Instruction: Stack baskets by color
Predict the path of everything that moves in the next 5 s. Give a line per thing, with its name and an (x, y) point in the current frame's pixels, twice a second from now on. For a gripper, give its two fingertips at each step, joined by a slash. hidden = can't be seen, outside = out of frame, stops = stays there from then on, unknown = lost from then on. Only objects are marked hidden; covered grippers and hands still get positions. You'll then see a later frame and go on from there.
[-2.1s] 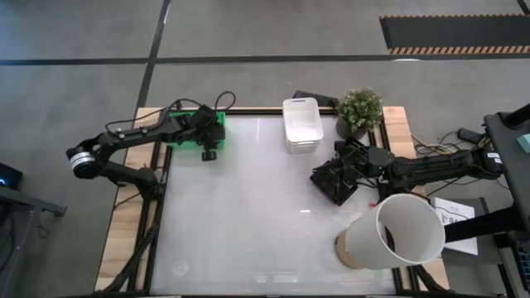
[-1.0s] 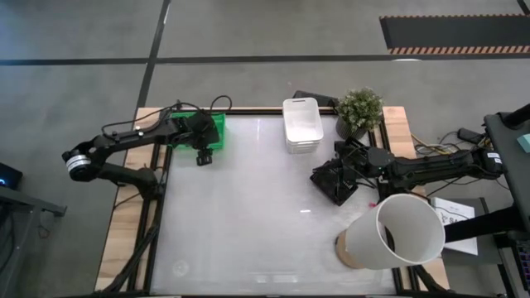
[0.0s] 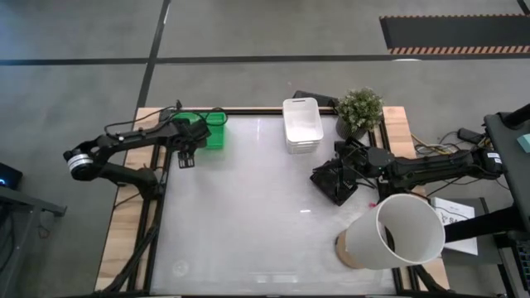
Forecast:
green basket: (182, 130) (180, 126) (178, 121) (176, 117) (188, 120) (200, 123) (210, 125) (210, 127) stops
robot's left gripper: (186, 140)/(187, 149) (186, 140)/(187, 149) (185, 145)/(185, 148) (182, 133)/(182, 133) (200, 122)/(200, 122) (208, 134)/(208, 134) (208, 138)/(208, 139) (208, 136)/(209, 140) (229, 135)/(231, 140) (247, 131)/(249, 136) (244, 129)/(246, 134)

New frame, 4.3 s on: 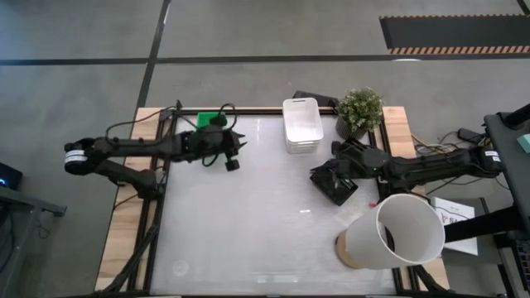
black basket: (334, 182) (334, 182) (334, 182) (334, 182) (334, 182) (334, 182) (336, 178) (350, 163) (363, 158) stops
robot's left gripper: (244, 136)/(246, 141) (245, 126)/(247, 131) (243, 129)/(245, 134) (238, 134)/(240, 139) (234, 133)/(236, 137) stops
robot's right gripper: (310, 172)/(310, 172) (304, 176)/(304, 175) (325, 183)/(325, 183) (320, 191)/(323, 187) (318, 197)/(324, 191) (319, 192)/(320, 192) (322, 189)/(322, 189) (333, 174)/(333, 174) (353, 167)/(353, 167) (354, 165)/(354, 165) (350, 161)/(351, 159)

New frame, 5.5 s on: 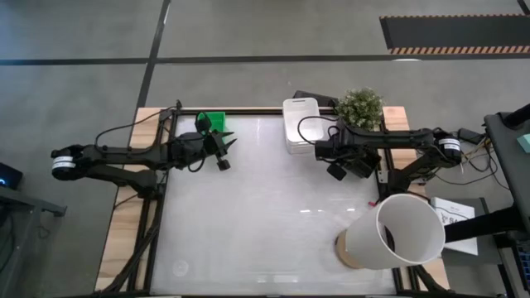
black basket: (359, 156) (359, 157) (359, 157) (359, 158) (359, 158) (353, 163) (347, 167) stops
black basket: (359, 158) (359, 158) (359, 158) (359, 158) (359, 158) (353, 164) (347, 168) stops
robot's left gripper: (233, 133)/(236, 138) (233, 133)/(235, 138) (233, 134)/(235, 138) (233, 134)/(235, 138) (233, 134)/(235, 138) (233, 134)/(235, 138) (233, 134)/(235, 138) (223, 158)/(224, 163) (207, 159)/(208, 164) stops
robot's right gripper: (348, 161)/(351, 157) (351, 161)/(351, 161) (350, 162)/(350, 162) (348, 162)/(348, 162) (350, 160)/(350, 160) (349, 173)/(349, 173) (333, 168)/(333, 168) (316, 156)/(316, 156) (334, 160)/(334, 160) (335, 163)/(335, 163) (331, 166)/(331, 166)

